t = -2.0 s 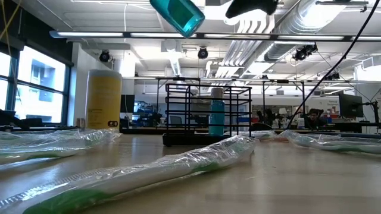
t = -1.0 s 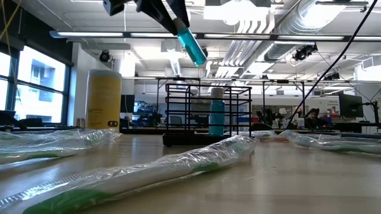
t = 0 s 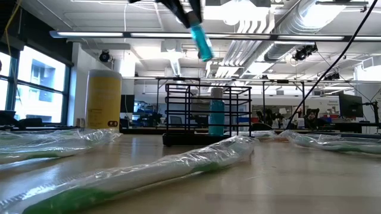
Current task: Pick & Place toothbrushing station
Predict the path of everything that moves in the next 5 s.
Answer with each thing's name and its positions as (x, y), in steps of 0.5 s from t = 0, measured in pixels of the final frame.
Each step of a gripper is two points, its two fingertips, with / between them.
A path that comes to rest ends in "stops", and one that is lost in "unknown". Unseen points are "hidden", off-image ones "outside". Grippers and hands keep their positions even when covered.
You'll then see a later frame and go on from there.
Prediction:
small teal mouthwash bottle: (199, 37) (195, 59) (195, 66) (196, 73) (196, 80) (200, 82) (200, 83) (198, 89) (195, 96) (194, 101) (197, 103)
robot's left gripper: (199, 24)/(190, 28) (197, 47)/(188, 48) (200, 58)/(190, 59) (200, 60)/(191, 61) (198, 68)/(188, 69) (202, 69)/(193, 69) (201, 71)/(192, 71) (193, 89)/(184, 89) (193, 90)/(184, 90) (197, 89)/(187, 89) (198, 91)/(189, 91)
robot's right gripper: outside outside outside/(287, 2) outside/(287, 2) outside/(287, 3) outside/(287, 3) outside/(287, 3) outside/(285, 5) outside/(282, 11) stops

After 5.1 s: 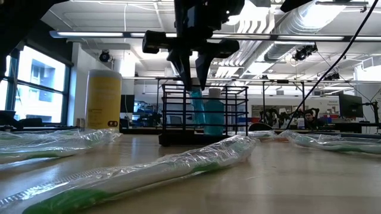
small teal mouthwash bottle: (198, 103) (198, 106) (201, 112) stops
robot's left gripper: (197, 93)/(188, 93) (197, 97)/(188, 97) (199, 99)/(187, 99) (198, 98)/(186, 99) (197, 98)/(185, 98) (194, 97)/(183, 97) (198, 82)/(187, 83) (187, 46)/(179, 43) (179, 29)/(177, 23) (123, 45)/(123, 41) (90, 81)/(91, 79)
robot's right gripper: outside/(282, 11) outside/(283, 11) outside/(283, 11) outside/(283, 11) outside/(283, 11) outside/(283, 11) outside/(283, 11) outside/(292, 15) outside/(309, 19) outside/(335, 9) outside/(324, 4)

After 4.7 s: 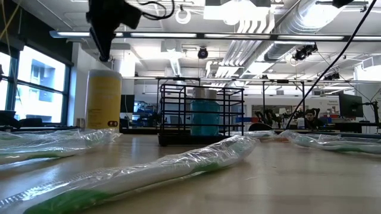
wrapped pink toothbrush: (90, 134) (90, 134) (90, 134) (90, 134) (90, 134) (90, 134) (107, 89) (126, 29) (144, 7) (151, 6) (156, 6)
wrapped pale toothbrush: (98, 136) (98, 136) (98, 136) (98, 136) (102, 136) (110, 137) stops
robot's left gripper: (107, 60)/(108, 57) (81, 97)/(83, 97) (90, 108)/(96, 109) (89, 123)/(95, 125) (83, 135)/(87, 138) (81, 138)/(81, 139) (102, 97)/(102, 97) outside outside outside outside
robot's right gripper: outside/(334, 7) outside/(314, 6) outside/(308, 11) outside/(308, 11) (322, 21)/(315, 30) (326, 38)/(320, 45) (324, 37)/(317, 43) (310, 28)/(303, 35) outside outside outside

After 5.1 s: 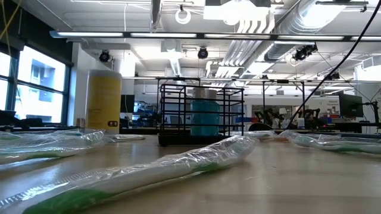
wrapped pink toothbrush: (156, 5) (155, 4) (175, 8) (221, 13) (239, 20) (224, 37) (226, 39) (223, 52) (218, 71) (218, 82) (218, 84)
robot's left gripper: outside outside outside outside outside (164, 1)/outside (164, 3)/outside (164, 3)/outside (163, 4)/outside stops
robot's right gripper: outside outside outside outside outside (223, 19)/(223, 19) (227, 6)/(227, 6) (224, 28)/(224, 28) (214, 52)/(215, 52) (214, 58)/(214, 58) (214, 60)/(215, 61)

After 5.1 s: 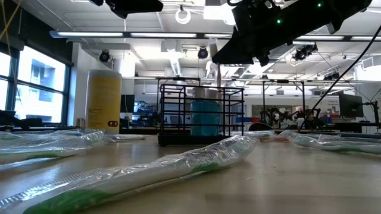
wrapped pink toothbrush: (218, 84) (218, 89) (217, 93) stops
wrapped blue-grey toothbrush: (305, 136) (305, 136) (305, 136) (305, 136) (305, 136) (305, 136) (305, 136) (305, 136) (305, 136) (305, 137) (290, 103)
robot's left gripper: (162, 6)/outside (162, 6)/outside (162, 6)/outside (160, 11)/(155, 3) (160, 10)/(155, 2) (161, 10)/(156, 1) (161, 10)/(155, 2) (160, 11)/(155, 3) (160, 11)/(155, 3) (160, 13)/(154, 5) (158, 17)/(152, 10)
robot's right gripper: (213, 59)/(215, 61) (210, 59)/(215, 64) (208, 51)/(218, 57) (231, 21)/(242, 24) (271, 52)/(279, 54) (297, 98)/(303, 95) (296, 119)/(302, 117) (302, 141)/(299, 134) (306, 148)/(304, 145) (307, 144)/(307, 144) (291, 107)/(291, 107)

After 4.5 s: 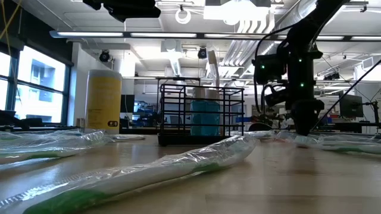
wrapped blue-grey toothbrush: (305, 137) (290, 103) (275, 69) (258, 57) (242, 50) (228, 49) (222, 67) (224, 78) (224, 78) (221, 81) (219, 92)
robot's left gripper: (160, 13)/(154, 5) (158, 17)/(152, 10) (157, 19)/(152, 11) (155, 22)/(149, 15) (155, 23)/(149, 16) (155, 24)/(149, 17) (153, 26)/(147, 20) stops
robot's right gripper: (307, 144)/(307, 144) (291, 107)/(291, 107) (260, 59)/(260, 59) (238, 17)/(238, 17) (229, 1)/(229, 1) (224, 25)/(224, 25) (217, 47)/(217, 47) (219, 61)/(219, 61) (218, 61)/(218, 61) (215, 62)/(215, 62) (211, 73)/(212, 73)

